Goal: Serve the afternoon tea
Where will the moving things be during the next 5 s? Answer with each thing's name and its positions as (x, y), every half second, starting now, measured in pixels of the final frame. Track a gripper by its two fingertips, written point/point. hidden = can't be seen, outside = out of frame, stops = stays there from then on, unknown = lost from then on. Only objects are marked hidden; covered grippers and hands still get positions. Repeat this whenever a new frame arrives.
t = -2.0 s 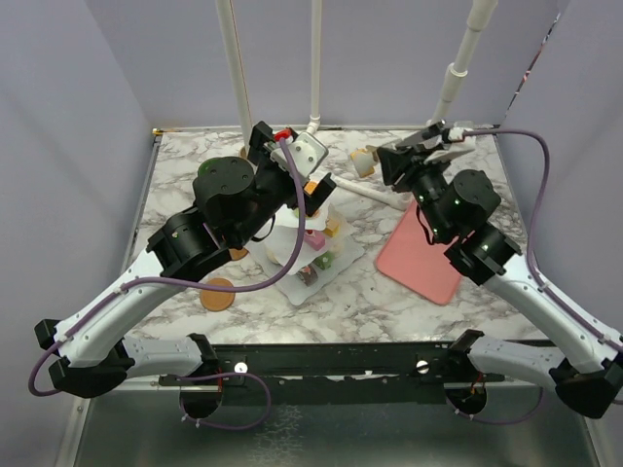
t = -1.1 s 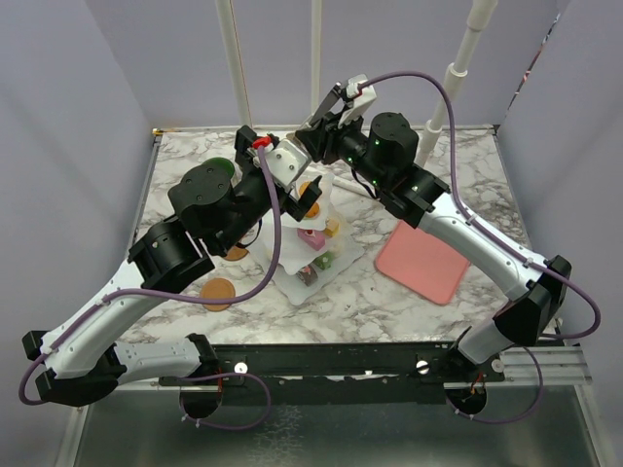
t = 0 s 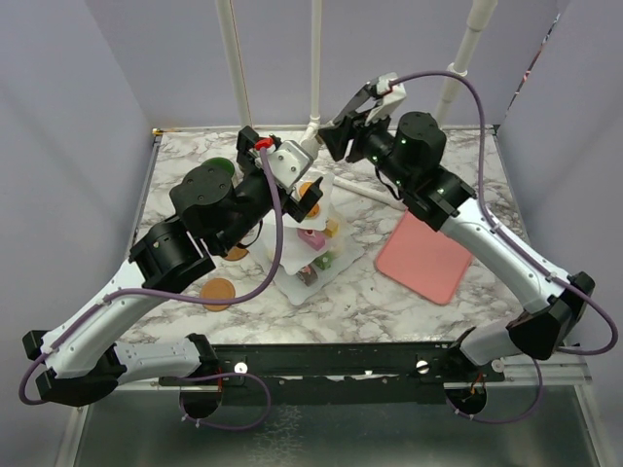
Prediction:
metal tongs: (333, 140) (405, 178) (425, 233) (432, 240) (429, 241) (431, 241) (438, 240) (461, 231) (469, 224) stops
pink tray: (426, 248) (426, 248) (426, 248) (426, 248) (427, 248) (432, 249) (443, 247) (465, 241) (469, 234) stops
robot's left gripper: (283, 141)/(322, 177) (286, 141)/(325, 177) (294, 140)/(331, 177) (294, 145)/(329, 183) (290, 150)/(323, 189) (277, 146)/(311, 183) (276, 146)/(310, 184) (277, 145)/(311, 183) (278, 146)/(312, 184) (284, 151)/(318, 187) (259, 134)/(299, 163)
robot's right gripper: (322, 129)/(340, 122) (398, 171)/(415, 173) (422, 227)/(436, 233) (423, 235)/(440, 243) (416, 215)/(447, 227) (383, 232)/(403, 237) (397, 238)/(397, 238) (419, 231)/(419, 231) (425, 225)/(426, 225) (405, 204)/(438, 200) (317, 193)/(348, 171)

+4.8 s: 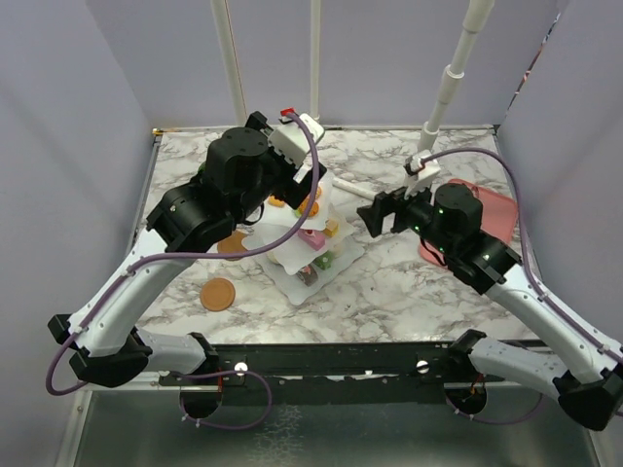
orange rectangular biscuit: (279, 195) (279, 195) (279, 195) (294, 191) (311, 187) (328, 184) (337, 182) stops
white tiered dessert stand: (303, 239) (303, 239) (303, 239) (310, 236) (325, 232) (342, 227) (351, 225) stops
robot's left gripper: (272, 142)/(309, 174) (235, 128)/(278, 156) (235, 132)/(276, 163) (232, 131)/(273, 163) (233, 131)/(274, 163) (239, 144)/(276, 176) (199, 143)/(240, 166) (187, 202)/(214, 217) (204, 228)/(222, 240) (207, 229)/(222, 240) (237, 239)/(248, 252)
robot's right gripper: (357, 209)/(389, 193) (293, 189)/(317, 165) (286, 188)/(290, 184) (303, 183)/(303, 183) (342, 176)/(342, 176) (339, 177)/(354, 165) (317, 185)/(342, 163) (305, 225)/(327, 201) (314, 237)/(333, 219) (315, 242)/(332, 227) (316, 256)/(330, 242)

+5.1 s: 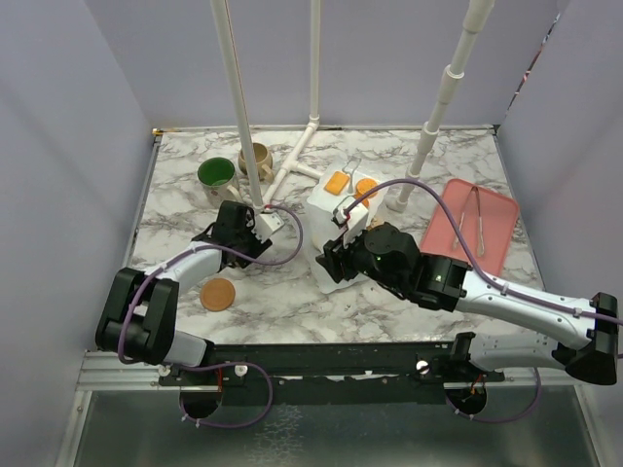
round wooden coaster: hidden (254, 265) (255, 265) (259, 268) (271, 275) (282, 280) (286, 283) stops
robot's left gripper: (243, 242)/(253, 256) (257, 245)/(267, 259) (184, 240)/(199, 252) (189, 275)/(204, 287) (195, 269)/(211, 281) (210, 259)/(225, 273) (212, 241)/(229, 257) (192, 172)/(212, 183) (212, 143)/(229, 150) (233, 138)/(248, 144) (245, 147)/(250, 149)
robot's right gripper: (317, 257)/(331, 244) (312, 266)/(324, 253) (266, 278)/(272, 267) (255, 266)/(257, 261) (273, 275)/(275, 272) (292, 284)/(294, 281) (292, 286)/(297, 279) (278, 274)/(284, 266) (270, 270)/(276, 262) (268, 272)/(274, 265) (270, 273)/(275, 268)

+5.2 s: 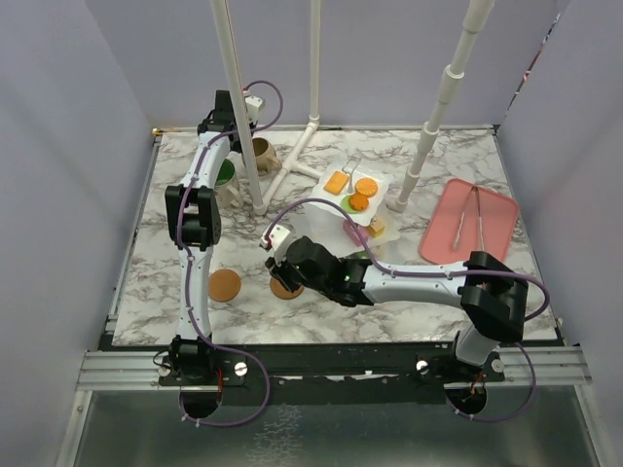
tan mug: (260, 156) (258, 156) (219, 135) (197, 163) (198, 219) (207, 239) (223, 252) (253, 265) (285, 277) stops
robot's left gripper: (245, 147)/(245, 148) (241, 146)/(241, 146) (194, 111)/(194, 111) (166, 155)/(167, 156) (185, 207)/(185, 207) (197, 222)/(197, 223) (201, 224)/(205, 227) (200, 209)/(226, 225) (200, 206)/(225, 223) (199, 206)/(224, 223) (193, 206)/(218, 225)
robot's right gripper: (271, 274)/(275, 268) (269, 275)/(273, 269) (267, 276)/(270, 272) (262, 271)/(268, 262) (234, 272)/(247, 250) (221, 273)/(232, 253) (235, 263)/(236, 261) (282, 286)/(284, 283) (301, 296)/(304, 293) stops

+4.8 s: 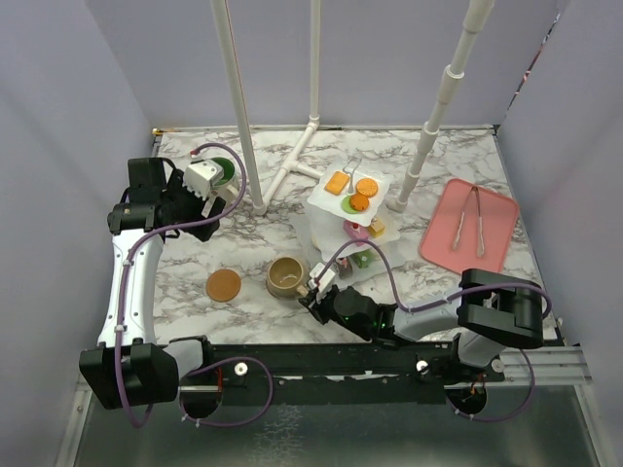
orange rectangular biscuit: (337, 182) (337, 182) (337, 182) (337, 182) (337, 179) (353, 171) (357, 175) stops
white tiered dessert stand: (351, 225) (351, 225) (351, 225) (351, 225) (350, 220) (359, 207) stops
round wooden coaster: (286, 284) (283, 283) (282, 283) (282, 282) (282, 258) (286, 238) stops
tan mug: (286, 277) (277, 273) (279, 276) (282, 275) (283, 249) (288, 228) stops
robot's left gripper: (193, 205)/(219, 224) (193, 206)/(218, 225) (192, 205)/(217, 225) (192, 206)/(217, 226) (192, 205)/(217, 226) (191, 205)/(217, 227) (192, 206)/(218, 228) (192, 206)/(218, 228) (185, 190)/(212, 209) (192, 262)/(204, 290) (214, 272)/(220, 297)
robot's right gripper: (300, 297)/(302, 294) (291, 292)/(293, 289) (291, 296)/(293, 293) (294, 295)/(297, 292) (291, 269)/(294, 266) (295, 248)/(298, 247) (289, 260)/(308, 248) (278, 266)/(303, 249) (267, 284)/(292, 260) (275, 289)/(298, 264) (286, 288)/(309, 265)

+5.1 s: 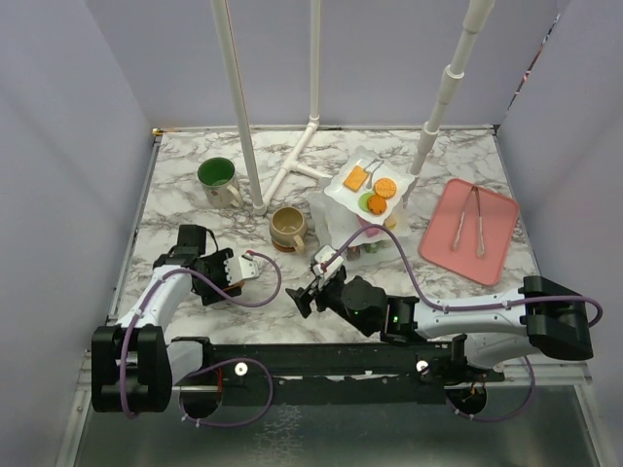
round wooden coaster: (228, 282) hidden (228, 281) (241, 280) stops
cream mug with green interior: (220, 182) (220, 182) (220, 182) (220, 182) (220, 182) (220, 182) (220, 182) (221, 182) (215, 195) (208, 215) (203, 234)
robot's left gripper: (220, 272)/(224, 296) (234, 279)/(236, 302) (203, 258)/(208, 273) (218, 265)/(220, 282) (206, 240)/(213, 257) (185, 170)/(204, 177) (194, 165)/(211, 168) (203, 175)/(204, 175) (198, 189)/(200, 189) (183, 210)/(185, 211) (192, 227)/(193, 228)
robot's right gripper: (286, 288)/(309, 265) (287, 287)/(310, 264) (288, 286)/(311, 264) (288, 285)/(311, 264) (288, 285)/(311, 264) (288, 285)/(311, 264) (288, 286)/(310, 266) (288, 284)/(310, 265) (281, 280)/(302, 261) (230, 275)/(254, 247) (225, 275)/(241, 252)

